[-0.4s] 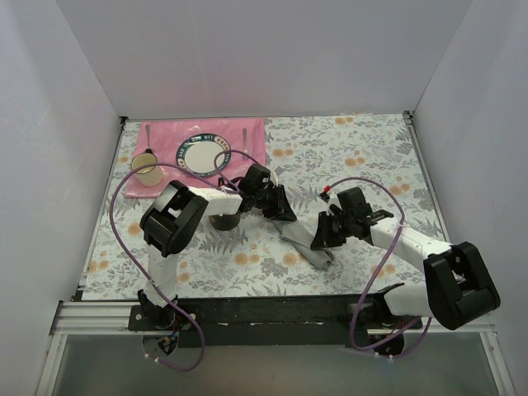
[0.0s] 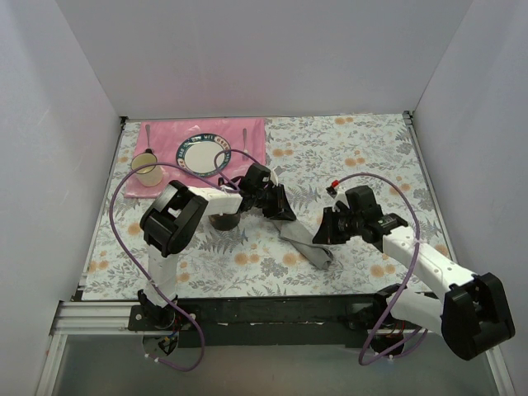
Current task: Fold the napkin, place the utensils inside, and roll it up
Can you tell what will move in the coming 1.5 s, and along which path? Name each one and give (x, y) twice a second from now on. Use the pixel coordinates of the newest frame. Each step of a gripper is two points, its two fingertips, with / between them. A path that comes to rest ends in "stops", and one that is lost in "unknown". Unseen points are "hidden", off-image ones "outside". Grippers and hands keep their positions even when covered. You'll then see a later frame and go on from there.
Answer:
robot's left gripper: (292, 218)/(295, 217) (293, 215)/(296, 214) (297, 199)/(301, 198) (245, 167)/(263, 169)
robot's right gripper: (313, 240)/(313, 240) (317, 252)/(318, 252) (316, 231)/(318, 231) (342, 201)/(368, 201)

